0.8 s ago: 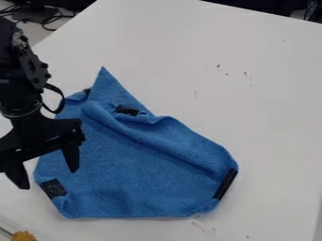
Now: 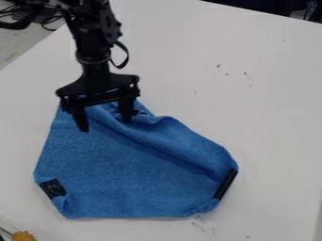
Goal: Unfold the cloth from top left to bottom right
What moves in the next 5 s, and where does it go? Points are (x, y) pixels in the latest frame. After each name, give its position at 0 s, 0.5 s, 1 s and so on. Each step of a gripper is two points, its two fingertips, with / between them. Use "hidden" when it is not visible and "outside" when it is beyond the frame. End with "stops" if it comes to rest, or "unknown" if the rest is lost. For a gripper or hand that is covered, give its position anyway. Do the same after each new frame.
blue cloth: (128, 158) (128, 158) (128, 158) (128, 158) (128, 158) (131, 157) (137, 153) (144, 150) (148, 147) (150, 147) (152, 146)
black robot gripper: (86, 131)/(127, 122) (107, 115)/(145, 109) (117, 110)/(153, 108) (117, 120)/(148, 116) (126, 120)/(139, 115) (135, 118)/(147, 112) (165, 107)/(176, 104) (195, 97)/(205, 96) (214, 90)/(229, 91) (220, 89)/(245, 89) (225, 88)/(261, 87)

